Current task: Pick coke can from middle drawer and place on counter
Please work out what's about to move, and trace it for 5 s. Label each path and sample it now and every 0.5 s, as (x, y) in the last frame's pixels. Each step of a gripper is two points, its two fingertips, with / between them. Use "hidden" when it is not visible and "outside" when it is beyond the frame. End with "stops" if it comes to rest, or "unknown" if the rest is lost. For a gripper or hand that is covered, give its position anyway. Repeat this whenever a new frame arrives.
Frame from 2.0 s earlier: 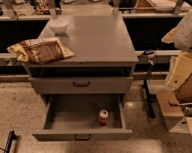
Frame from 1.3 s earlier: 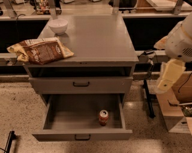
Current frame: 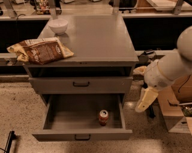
robot gripper with yellow fingers: (138, 111)/(134, 71) (131, 120)/(130, 82) (128, 119)/(127, 82) (122, 127)/(121, 91) (118, 129)/(117, 94) (113, 126)/(117, 96) (108, 123)/(115, 100) (105, 122)/(111, 102) (100, 123)/(107, 102) (98, 120)/(103, 107) (99, 119)/(102, 109)

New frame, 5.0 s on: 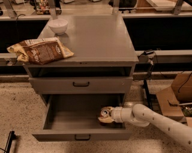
red coke can: (104, 117) (110, 115) (120, 111) (131, 100) (143, 90) (147, 82) (141, 78) (129, 68) (121, 58) (114, 49) (108, 44)
robot gripper with yellow fingers: (99, 119)/(102, 109) (105, 116)/(108, 107) (114, 112)/(118, 102) (126, 102)/(128, 91) (137, 91)/(138, 80) (141, 83)/(142, 72) (136, 79)/(136, 68) (124, 69)/(123, 59) (115, 58)/(114, 48) (108, 48)/(107, 39) (102, 43)/(103, 34)

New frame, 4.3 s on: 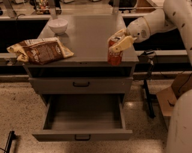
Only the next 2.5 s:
red coke can: (116, 51) (110, 46) (104, 41) (99, 39) (99, 41) (98, 41)
robot gripper with yellow fingers: (110, 50)/(108, 41) (104, 44)/(104, 36) (97, 39)/(100, 31) (92, 37)/(96, 29) (91, 39)/(95, 30) (90, 43)/(97, 27)

